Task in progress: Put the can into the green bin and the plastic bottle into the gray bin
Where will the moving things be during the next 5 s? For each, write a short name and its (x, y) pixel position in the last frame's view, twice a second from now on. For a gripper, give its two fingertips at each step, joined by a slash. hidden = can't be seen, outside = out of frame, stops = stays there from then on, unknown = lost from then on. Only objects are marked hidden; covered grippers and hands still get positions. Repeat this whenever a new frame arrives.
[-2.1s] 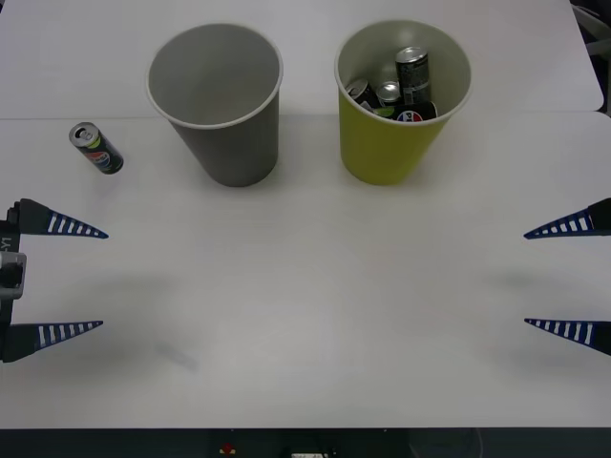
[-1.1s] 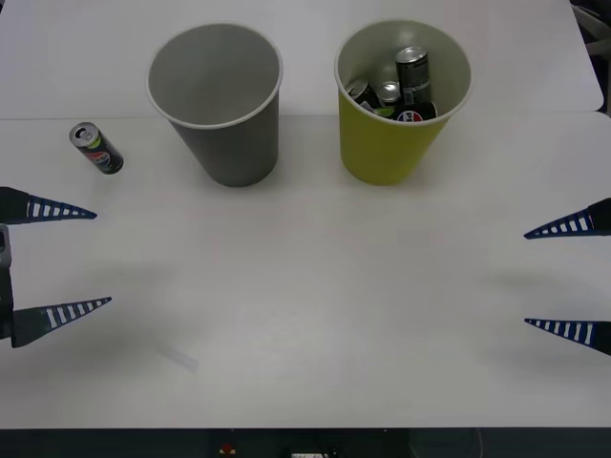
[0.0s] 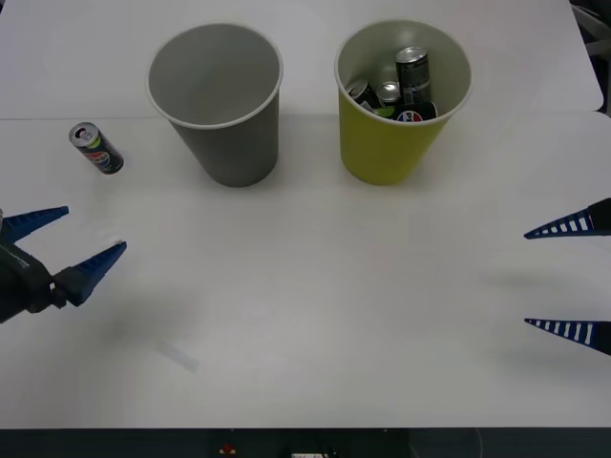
robot's left gripper: (119, 244)/(65, 215) (97, 235)/(33, 228) (71, 234)/(5, 237) (89, 215)/(31, 220) (100, 192)/(43, 196) (113, 175)/(59, 180) (125, 157)/(73, 164) (133, 141)/(83, 150) (119, 144)/(99, 147) (109, 145)/(105, 145) (106, 137)/(102, 137)

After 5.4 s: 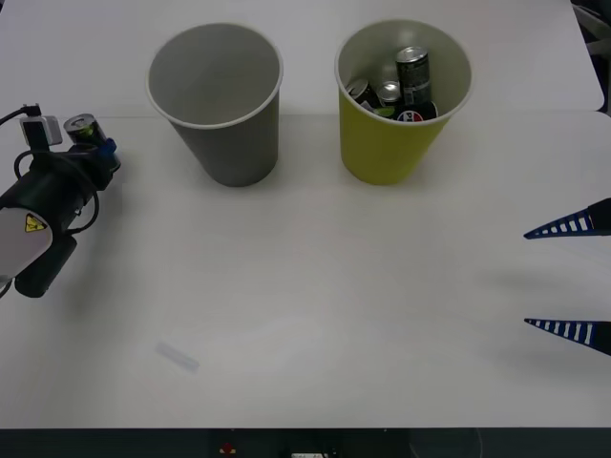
black Pepsi can: (93, 143) (76, 162) (60, 180) (50, 198) (62, 199) (137, 152) (221, 104) (304, 55) (344, 52) (374, 61) (403, 71)
robot's left gripper: (100, 143)/(97, 143) (97, 156)/(93, 156) (75, 187)/(72, 185) (54, 216)/(51, 213) (81, 208)/(80, 204) (159, 156)/(158, 152) (237, 99)/(236, 95) (323, 50)/(321, 47) (381, 28)/(378, 26) (407, 43)/(404, 40) (426, 71)/(396, 41)

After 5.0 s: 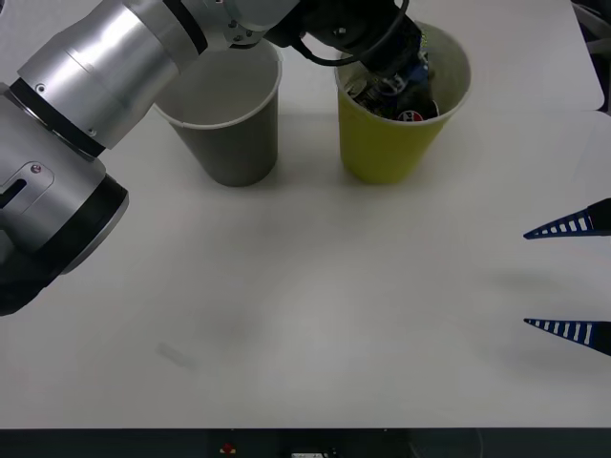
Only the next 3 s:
black Pepsi can: (403, 71) (396, 83) (389, 96) (386, 101) stops
robot's left gripper: (426, 71)/(396, 41) (413, 67)/(370, 19) (338, 82)/(302, 23) (259, 133)/(231, 69) (165, 204)/(152, 132) (89, 270)/(91, 192) (68, 303)/(75, 222)

